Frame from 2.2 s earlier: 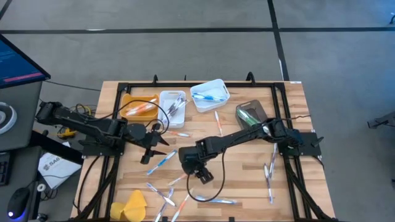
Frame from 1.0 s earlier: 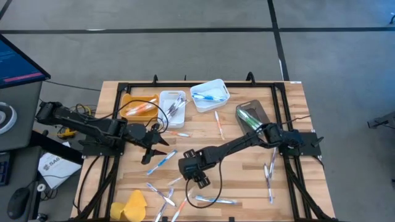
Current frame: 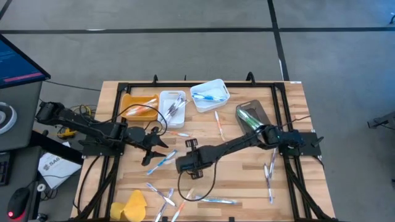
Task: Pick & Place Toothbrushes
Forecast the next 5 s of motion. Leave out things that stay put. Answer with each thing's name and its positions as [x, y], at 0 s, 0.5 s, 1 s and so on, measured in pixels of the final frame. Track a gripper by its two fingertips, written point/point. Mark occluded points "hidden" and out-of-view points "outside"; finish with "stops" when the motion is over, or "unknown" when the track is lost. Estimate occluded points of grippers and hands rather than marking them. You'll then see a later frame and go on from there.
orange toothbrush: [181, 159] [190, 161] [181, 158] [178, 158] [176, 157] [175, 155] [175, 154] [175, 155] [174, 157] [170, 158] [160, 131]
robot's left gripper: [168, 148]/[166, 156] [170, 148]/[167, 157] [175, 152]/[171, 160] [178, 154]/[174, 162] [178, 152]/[174, 161] [176, 150]/[172, 160] [175, 153]/[173, 157] [175, 155]/[175, 156] [175, 156]/[175, 156] [172, 158]/[172, 158] [162, 132]/[162, 133]
robot's right gripper: [189, 157]/[189, 157] [199, 160]/[199, 160] [192, 160]/[192, 160] [188, 158]/[188, 158] [186, 157]/[186, 157] [185, 155]/[185, 155] [185, 155]/[185, 155] [182, 158]/[183, 156] [182, 166]/[185, 156] [197, 166]/[204, 157] [200, 174]/[207, 164]

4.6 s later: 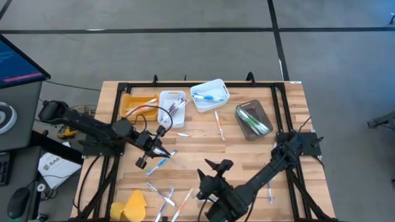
orange toothbrush: [169, 158] [157, 124] [145, 96] [148, 93] [146, 96] [144, 99] stops
robot's left gripper: [171, 156]/[171, 156] [159, 123]/[159, 123] [146, 92]/[147, 93] [149, 98]/[149, 98] [146, 93]/[147, 94] [146, 99]/[146, 99] [146, 101]/[146, 102] [143, 99]/[143, 100] [143, 98]/[144, 99] stops
robot's right gripper: [198, 167]/[205, 158] [199, 175]/[207, 165] [197, 175]/[205, 165] [198, 176]/[204, 167] stops

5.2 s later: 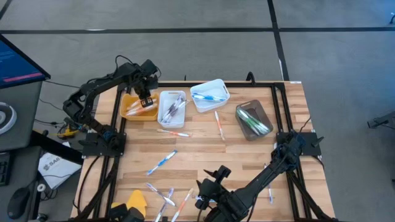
robot's left gripper: [146, 96]/[146, 97] [146, 95]/[146, 97] [145, 96]/[146, 98] [145, 95]/[146, 99] [155, 107]/[155, 113] [154, 142]/[152, 148] [157, 149]/[156, 155] [158, 155]/[157, 161] [158, 178]/[154, 183] [162, 180]/[158, 185] [162, 188]/[158, 193]
robot's right gripper: [197, 179]/[204, 169] [197, 179]/[204, 169] [197, 179]/[204, 169] [197, 179]/[204, 169] [197, 179]/[203, 169] [193, 175]/[199, 165] [191, 171]/[198, 162] [191, 170]/[198, 161] [191, 171]/[198, 162] [194, 174]/[199, 164] [193, 169]/[198, 160]

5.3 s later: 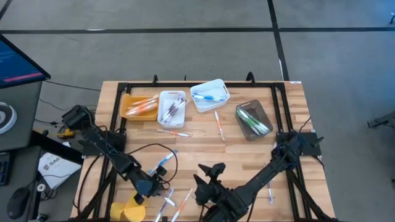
purple toothbrush: [161, 194] [161, 195] [161, 195] [164, 190] [168, 188] [170, 181] [168, 144] [169, 106] [174, 103] [173, 106] [172, 108]
robot's left gripper: [164, 190]/[160, 195] [162, 192]/[159, 197] [162, 193]/[159, 196] [163, 190]/[163, 191] [166, 187]/[166, 187] [171, 185]/[171, 185] [167, 146]/[167, 147] [170, 102]/[170, 103] [174, 103]/[175, 103] [171, 106]/[171, 106] [170, 109]/[171, 110]
robot's right gripper: [194, 173]/[199, 164] [195, 178]/[199, 168] [194, 179]/[198, 169] [192, 183]/[196, 172] [189, 188]/[192, 177] [185, 190]/[188, 178] [185, 190]/[188, 178] [185, 191]/[188, 179] [188, 198]/[192, 186] [189, 200]/[193, 188] [188, 197]/[191, 185]

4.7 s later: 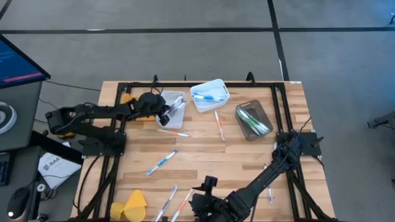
robot's left gripper: [169, 107]/[170, 107] [170, 109]/[171, 110] [170, 108]/[173, 112] [177, 135]/[176, 141] [171, 165]/[167, 172] stops
robot's right gripper: [189, 200]/[192, 187] [188, 197]/[191, 184] [193, 202]/[196, 190] [210, 212]/[212, 200] [213, 214]/[215, 202] [215, 208]/[217, 197] [215, 207]/[217, 196] [215, 205]/[217, 195] [215, 205]/[217, 195] [213, 207]/[215, 196] [216, 208]/[219, 198]

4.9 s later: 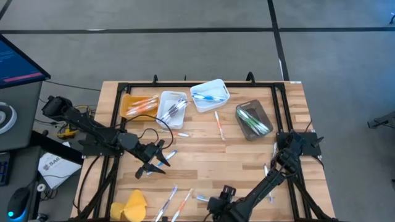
blue toothbrush: [217, 202] [216, 203] [216, 203] [217, 200] [219, 191] [220, 182] [222, 171] [235, 146] [224, 138] [215, 124] [213, 110]
robot's left gripper: [170, 167]/[166, 174] [170, 167]/[166, 173] [170, 167]/[166, 173] [170, 167]/[166, 173] [170, 167]/[166, 173] [170, 167]/[166, 174] [169, 167]/[166, 174] [170, 167]/[166, 173] [172, 161]/[169, 168] [177, 147]/[175, 154] [179, 132]/[178, 139]
robot's right gripper: [216, 208]/[219, 198] [217, 208]/[219, 200] [218, 204]/[218, 203] [218, 202]/[218, 201] [224, 192]/[224, 192] [219, 180]/[219, 180] [217, 174]/[217, 174] [234, 147]/[234, 147] [224, 146]/[224, 146] [214, 124]/[215, 124] [212, 105]/[212, 105]

